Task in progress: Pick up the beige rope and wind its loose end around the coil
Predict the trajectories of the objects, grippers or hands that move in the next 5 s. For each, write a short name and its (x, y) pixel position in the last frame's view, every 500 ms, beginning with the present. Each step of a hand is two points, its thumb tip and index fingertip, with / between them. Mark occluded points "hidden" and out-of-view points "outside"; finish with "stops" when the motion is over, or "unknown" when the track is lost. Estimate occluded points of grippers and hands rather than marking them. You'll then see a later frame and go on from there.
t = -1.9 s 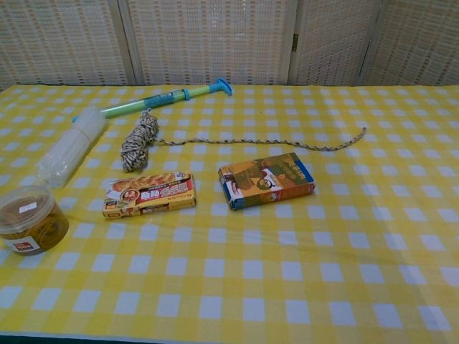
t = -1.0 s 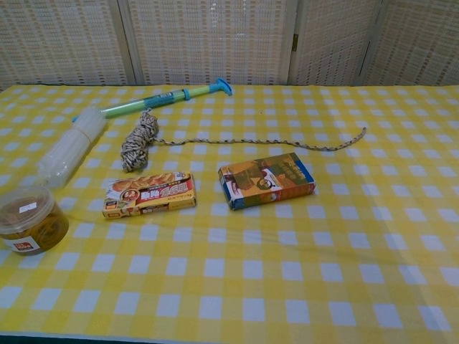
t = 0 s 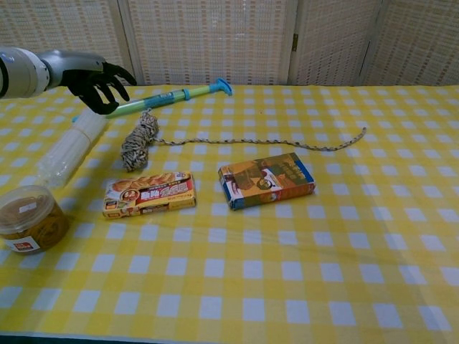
beige rope coil: (148, 140) (148, 140) (149, 140) (169, 143) (183, 144) (182, 142) (183, 142) (185, 143) (187, 145) (191, 134) (199, 120)
left robot hand: (116, 105)/(135, 84) (115, 122)/(140, 99) (122, 131)/(150, 110) (153, 132)/(183, 111) (176, 127)/(205, 100) (155, 148)/(175, 112) (154, 156)/(169, 128) (157, 160)/(167, 136) (164, 156)/(170, 135) (169, 140)/(175, 121) (177, 126)/(184, 105)

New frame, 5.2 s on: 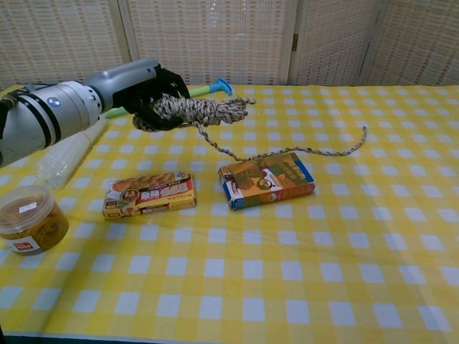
beige rope coil: (202, 116) (202, 116) (198, 115) (196, 118) (193, 121) (190, 123) (191, 117) (201, 111) (218, 117) (222, 119) (201, 101)
left robot hand: (180, 122)/(188, 100) (179, 122)/(186, 99) (176, 121)/(183, 98) (175, 124)/(181, 102) (172, 128)/(178, 105) (170, 130)/(176, 108) (171, 124)/(177, 102) (182, 119)/(188, 95) (202, 128)/(209, 102) (210, 132)/(212, 108) (192, 114)/(185, 93)
right robot hand: outside (408, 129)/(387, 105) (364, 148)/(351, 134) (349, 153)/(341, 144) (344, 155)/(340, 149) (341, 153)/(339, 150) (330, 145)/(328, 141) (294, 111)/(292, 107) (248, 59)/(247, 54) (229, 33)/(229, 28) (244, 35)/(242, 29)

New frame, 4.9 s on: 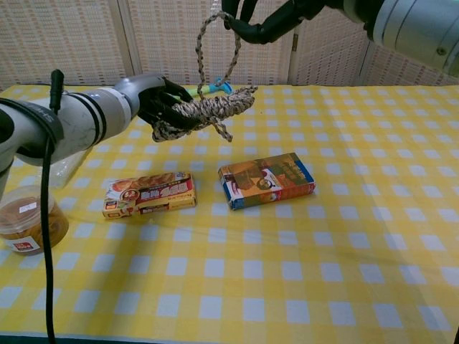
beige rope coil: (207, 110) (177, 67) (172, 41) (197, 44) (212, 80) (213, 113) (199, 116) (183, 69) (186, 35) (199, 34) (209, 46)
left robot hand: (199, 123)/(192, 100) (165, 75)/(154, 62) (163, 43)/(150, 31) (187, 53)/(176, 29) (200, 94)/(200, 64) (198, 125)/(206, 99) (189, 125)/(186, 102) (174, 79)/(161, 60) (182, 41)/(168, 21) (196, 40)/(184, 14) (196, 62)/(188, 29)
right robot hand: (230, 22)/(228, 16) (300, 85)/(297, 81) (312, 100)/(310, 96) (279, 64)/(280, 59) (255, 35)/(257, 30) (238, 33)/(240, 28) (230, 57)/(232, 52) (242, 79)/(244, 74) (244, 83)/(246, 78) (245, 67)/(248, 62) (249, 56)/(251, 50)

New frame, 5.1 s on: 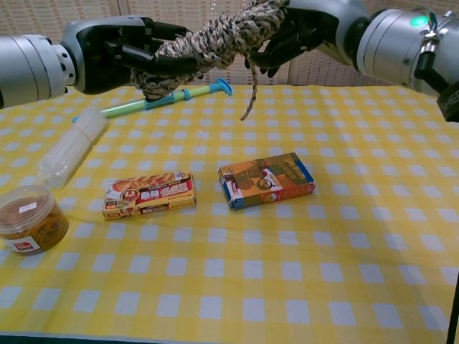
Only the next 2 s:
beige rope coil: (210, 47) (211, 44) (193, 40) (170, 38) (152, 39)
left robot hand: (196, 65)/(189, 32) (196, 60)/(189, 26) (182, 51)/(173, 19) (161, 48)/(149, 18) (144, 45)/(131, 17)
right robot hand: (250, 54)/(252, 49) (259, 46)/(253, 39) (301, 43)/(279, 31) (368, 49)/(342, 16) outside

